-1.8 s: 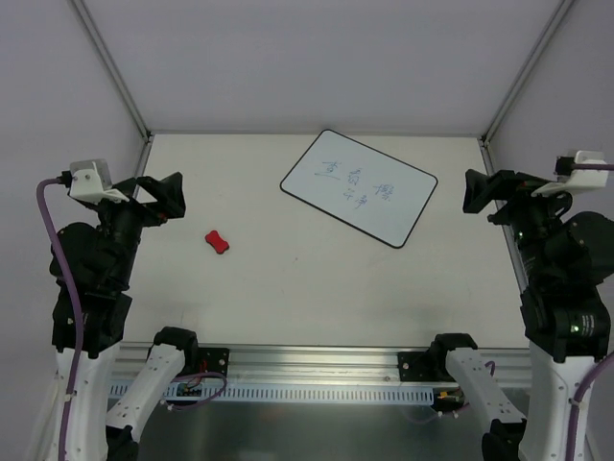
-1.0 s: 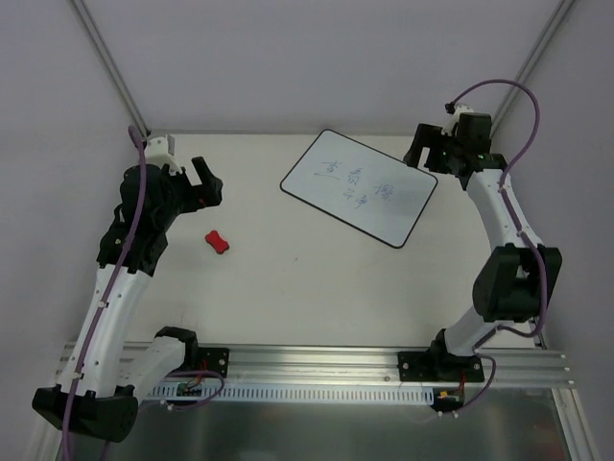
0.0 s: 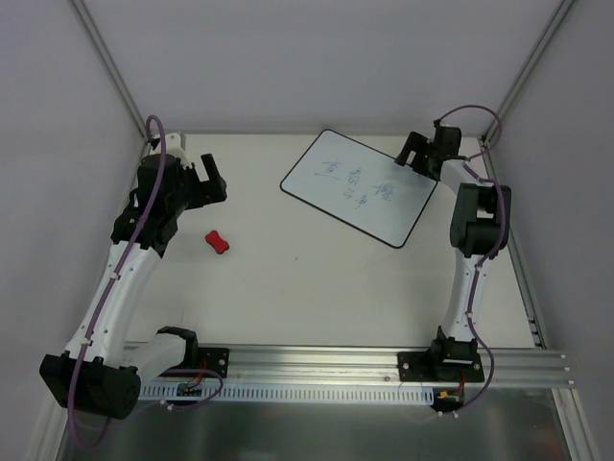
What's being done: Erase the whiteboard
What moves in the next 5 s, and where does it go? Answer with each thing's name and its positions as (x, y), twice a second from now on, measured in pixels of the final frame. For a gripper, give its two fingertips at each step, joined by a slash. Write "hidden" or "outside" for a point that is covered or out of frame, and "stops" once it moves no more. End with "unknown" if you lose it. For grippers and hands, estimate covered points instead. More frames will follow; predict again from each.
whiteboard with black border: (360, 186) (360, 186) (357, 189) (346, 200) (329, 208) (328, 208) (328, 208) (303, 220) (280, 230) stops
robot's left gripper: (188, 188)/(224, 181) (188, 188)/(224, 181) (188, 188)/(224, 181) (194, 195)/(228, 189) (202, 200)/(236, 194) (204, 202)/(237, 195) (202, 202)/(235, 195) (200, 210)/(233, 203) (200, 219)/(232, 211) (197, 236)/(224, 219) (197, 242)/(221, 227)
robot's right gripper: (397, 160)/(420, 171) (401, 151)/(422, 166) (401, 152)/(419, 169) (386, 178)/(407, 195) (365, 204)/(390, 216) (358, 171)/(383, 175) (348, 174)/(371, 177) (329, 187)/(349, 185) (312, 218)/(329, 211) (356, 196)/(385, 187) (360, 240)/(390, 234)

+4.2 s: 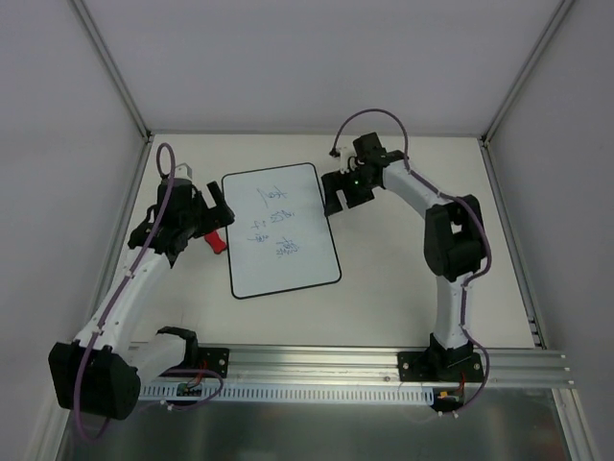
red bone-shaped eraser: (215, 242) (215, 242) (215, 242) (220, 237) (242, 214) (251, 194) (260, 188) (265, 187) (267, 189) (269, 190) (280, 201)
robot's left gripper: (201, 225)/(232, 212) (198, 238)/(223, 223) (201, 247)/(221, 235) (213, 237)/(217, 235) (240, 207)/(245, 206) (252, 189)/(256, 189) (257, 183)/(261, 184) (298, 192)/(302, 193) (263, 186)/(267, 185) (268, 190)/(272, 190) (283, 201)/(288, 201)
robot's right gripper: (327, 214)/(349, 206) (361, 218)/(391, 210) (358, 236)/(387, 230) (354, 239)/(383, 232) (322, 264)/(338, 251) (315, 268)/(324, 260) (312, 270)/(321, 262) (320, 276)/(330, 267) stops

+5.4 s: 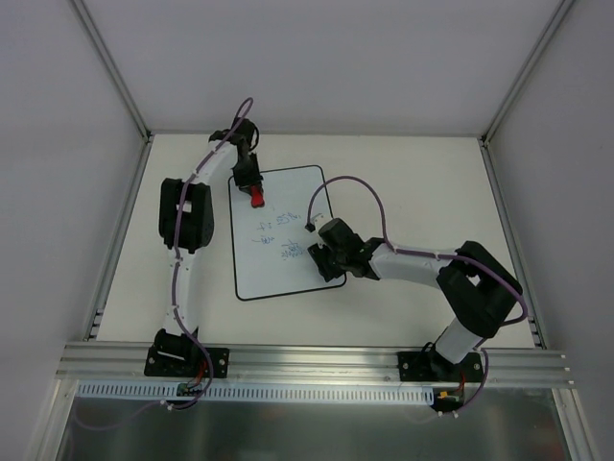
red bone-shaped eraser: (256, 196) (279, 209) (281, 217) (278, 218) (298, 225) (265, 224) (292, 229) (270, 231) (265, 233) (289, 244) (264, 249)
robot's left gripper: (255, 195)/(260, 194) (279, 208)/(283, 208) (281, 214)/(285, 214) (273, 215)/(278, 214) (303, 222)/(308, 222) (261, 222)/(266, 221) (290, 226)/(295, 226) (265, 229)/(270, 228) (263, 232)/(268, 230) (283, 242)/(288, 241) (260, 246)/(264, 244)

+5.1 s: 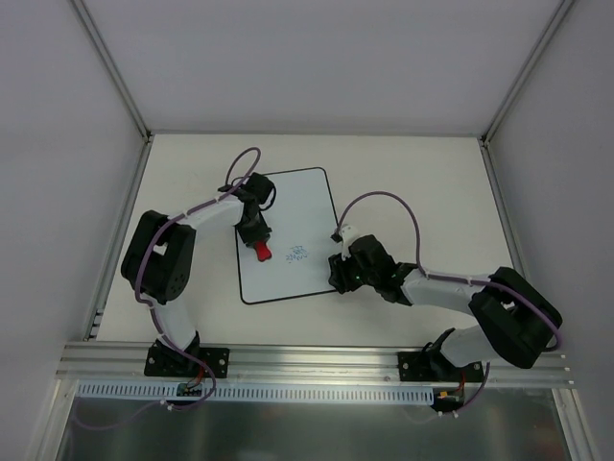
red bone-shaped eraser: (261, 250) (266, 253) (298, 255) (298, 260) (287, 258) (319, 258) (289, 267) (272, 267) (247, 257) (211, 243) (202, 243)
robot's left gripper: (255, 247)/(260, 245) (243, 246)/(248, 245) (299, 252)/(304, 252) (287, 257)/(292, 256) (288, 254)/(293, 253) (315, 254)/(320, 254) (282, 264)/(287, 262) (267, 263)/(272, 261) (237, 243)/(242, 241) (198, 235)/(203, 233) (188, 243)/(208, 236)
robot's right gripper: (329, 281)/(339, 275) (330, 282)/(340, 276) (336, 284)/(346, 278) (337, 283)/(347, 278) (336, 283)/(347, 278) (338, 284)/(349, 279) (338, 284)/(348, 279) (337, 284)/(348, 279) (344, 290)/(363, 281) (352, 266)/(381, 253) (378, 245)/(412, 234)

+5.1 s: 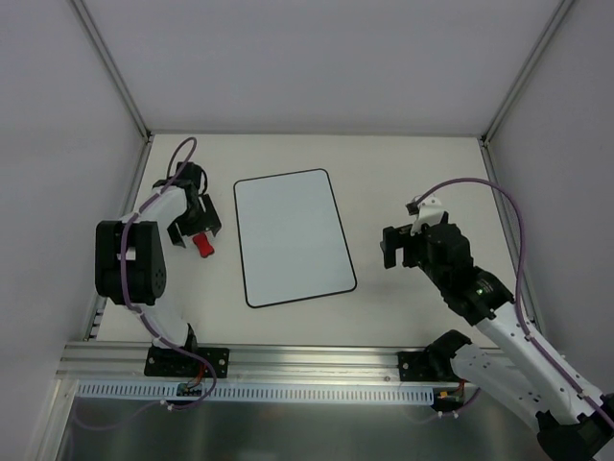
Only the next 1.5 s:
robot's left gripper: (185, 243)/(212, 234) (155, 178)/(192, 164) (80, 167)/(131, 152) (76, 170)/(127, 154)
robot's right gripper: (383, 242)/(417, 232) (443, 180)/(493, 175) (478, 150)/(537, 147) (482, 139)/(544, 135)

